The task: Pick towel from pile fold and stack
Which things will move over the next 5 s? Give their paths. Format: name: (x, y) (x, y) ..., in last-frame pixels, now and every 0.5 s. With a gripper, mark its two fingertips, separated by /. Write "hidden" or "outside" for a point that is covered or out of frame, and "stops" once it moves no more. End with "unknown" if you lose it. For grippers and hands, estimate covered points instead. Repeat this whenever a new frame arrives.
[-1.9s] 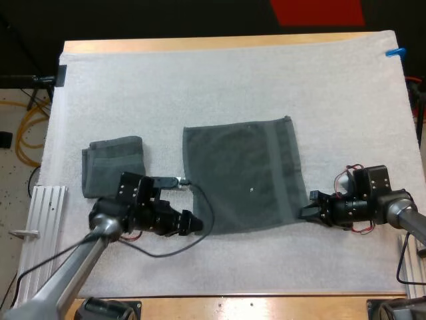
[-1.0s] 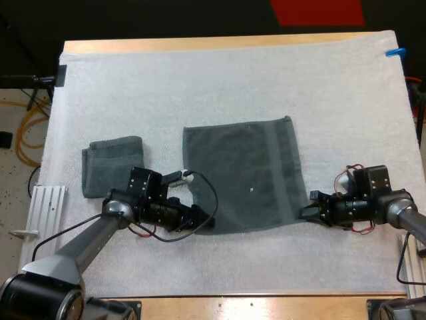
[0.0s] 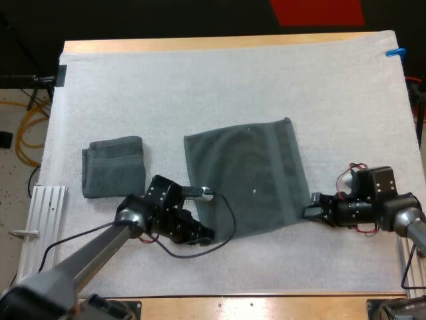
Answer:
dark gray striped towel: (247, 180) (245, 187) (244, 168) (246, 163) stops
robot's left gripper: (213, 237)/(213, 237) (209, 234)/(209, 234) (201, 185)/(201, 185) (200, 165)/(200, 165) (198, 161)/(199, 160) (194, 144)/(200, 143) (178, 134)/(192, 137) (156, 170)/(176, 177) (155, 178)/(176, 183) (155, 182)/(176, 187) (155, 182)/(176, 187)
robot's right gripper: (305, 213)/(306, 213) (298, 217)/(300, 217) (289, 173)/(290, 173) (305, 158)/(305, 159) (297, 148)/(305, 154) (292, 132)/(305, 134) (300, 127)/(321, 121) (320, 158)/(352, 151) (313, 166)/(344, 161) (288, 157)/(313, 153) (275, 158)/(294, 158)

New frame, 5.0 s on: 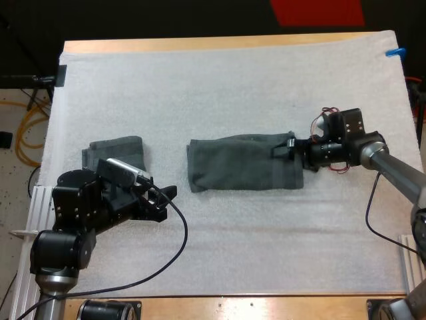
dark gray striped towel: (245, 163) (244, 164) (281, 152) (278, 153) (274, 155) (270, 156) (266, 158) stops
robot's left gripper: (155, 182)/(176, 187) (155, 182)/(176, 187) (155, 182)/(176, 187) (155, 182)/(176, 187) (155, 182)/(176, 187) (155, 182)/(176, 187) (155, 183)/(176, 188) (152, 182)/(174, 186) (135, 158)/(160, 162) (151, 160)/(177, 159) (203, 151)/(227, 150)
robot's right gripper: (275, 158)/(294, 158) (286, 162)/(288, 162) (331, 142)/(332, 142) (313, 141)/(313, 141) (264, 152)/(264, 152) (239, 148)/(259, 147) (224, 169)/(246, 167) (228, 151)/(251, 139) (281, 111)/(311, 100) (322, 128)/(355, 113) (328, 134)/(362, 117)

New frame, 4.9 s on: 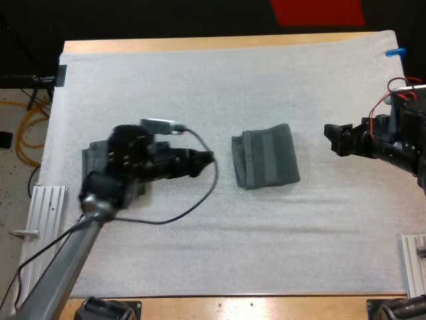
dark gray striped towel: (266, 158) (266, 158) (266, 158) (269, 157) (247, 154) (153, 141) (134, 151) (114, 161) (112, 164) stops
robot's left gripper: (192, 153)/(215, 151) (231, 147)/(255, 143) (237, 163)/(260, 154) (256, 167)/(280, 159) (253, 162)/(255, 162) (147, 138)/(149, 138) (114, 151)/(116, 151) (89, 152)/(110, 152) (88, 139)/(111, 138) (81, 114)/(108, 117) (85, 154)/(115, 164)
robot's right gripper: (328, 132)/(362, 116) (324, 150)/(357, 135) (324, 151)/(356, 135) (324, 151)/(356, 135) (324, 151)/(356, 135) (324, 151)/(356, 135) (324, 151)/(355, 135) (314, 157)/(341, 139) (309, 152)/(334, 133) (363, 130)/(399, 118) (394, 150)/outside

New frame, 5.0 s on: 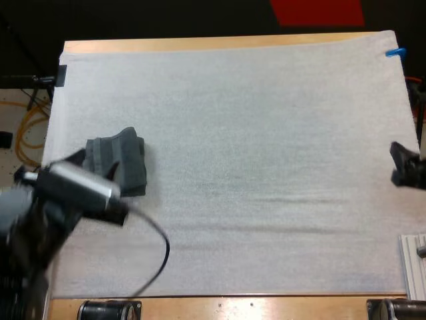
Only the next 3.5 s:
robot's left gripper: (85, 154)/(115, 164) (59, 247)/(94, 255) (76, 282)/(106, 288) (79, 252)/(109, 257) (96, 235)/(123, 238) (98, 226)/(124, 228) stops
robot's right gripper: (394, 150)/outside (400, 221)/outside (391, 234)/outside (386, 231)/outside (377, 232)/(420, 220) stops

